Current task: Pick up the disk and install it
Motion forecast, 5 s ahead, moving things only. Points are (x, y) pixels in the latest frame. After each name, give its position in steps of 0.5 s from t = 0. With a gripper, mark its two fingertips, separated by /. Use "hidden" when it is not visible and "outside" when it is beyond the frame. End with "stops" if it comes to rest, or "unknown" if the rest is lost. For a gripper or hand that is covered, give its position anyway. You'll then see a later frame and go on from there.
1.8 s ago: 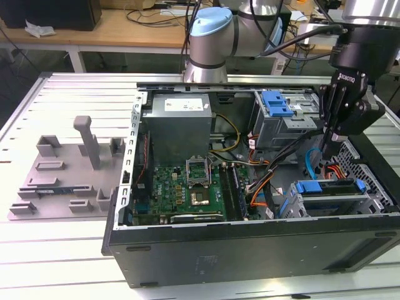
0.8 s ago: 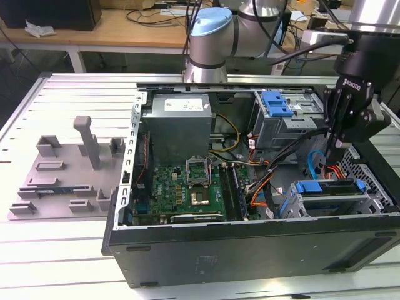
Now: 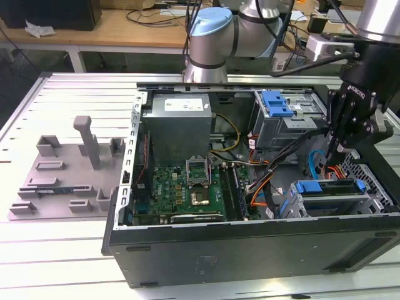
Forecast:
gripper: (333, 158)/(335, 160) (332, 156)/(334, 159) (336, 162)/(337, 165) (337, 165)/(339, 168) (337, 168)/(339, 171) (337, 171)/(339, 174) (337, 171)/(339, 174) (337, 172)/(339, 175) stops

